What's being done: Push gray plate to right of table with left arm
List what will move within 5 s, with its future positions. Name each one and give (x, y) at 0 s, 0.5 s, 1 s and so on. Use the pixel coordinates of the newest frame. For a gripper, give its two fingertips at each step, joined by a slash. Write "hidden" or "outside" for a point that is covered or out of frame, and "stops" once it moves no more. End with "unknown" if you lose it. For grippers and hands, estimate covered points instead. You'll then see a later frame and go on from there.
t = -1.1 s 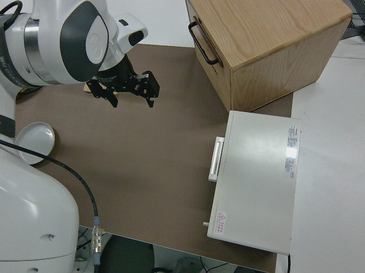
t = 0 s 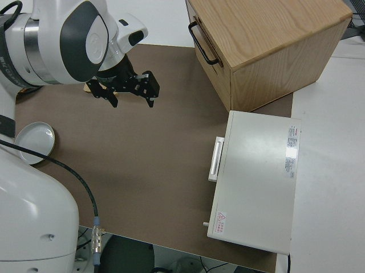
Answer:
gray plate: (35, 143) (35, 143) (35, 143) (35, 143) (35, 143) (34, 143) (33, 143) (39, 143) (56, 143) (79, 146) (100, 148)
left gripper: outside outside outside outside (19, 142)/(10, 149) (19, 142)/(12, 148) (18, 143)/(14, 146) (23, 144)/(21, 146) (40, 146)/(38, 148) (62, 151)/(60, 153) (82, 155)/(80, 157)

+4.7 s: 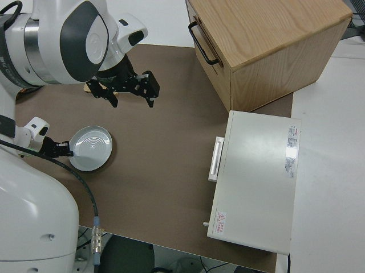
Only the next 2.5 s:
gray plate: (91, 148) (108, 148) (112, 148) stops
left gripper: (73, 154)/(71, 156) (90, 156)/(87, 157) (96, 151)/(84, 157) (86, 138)/(67, 144) outside outside

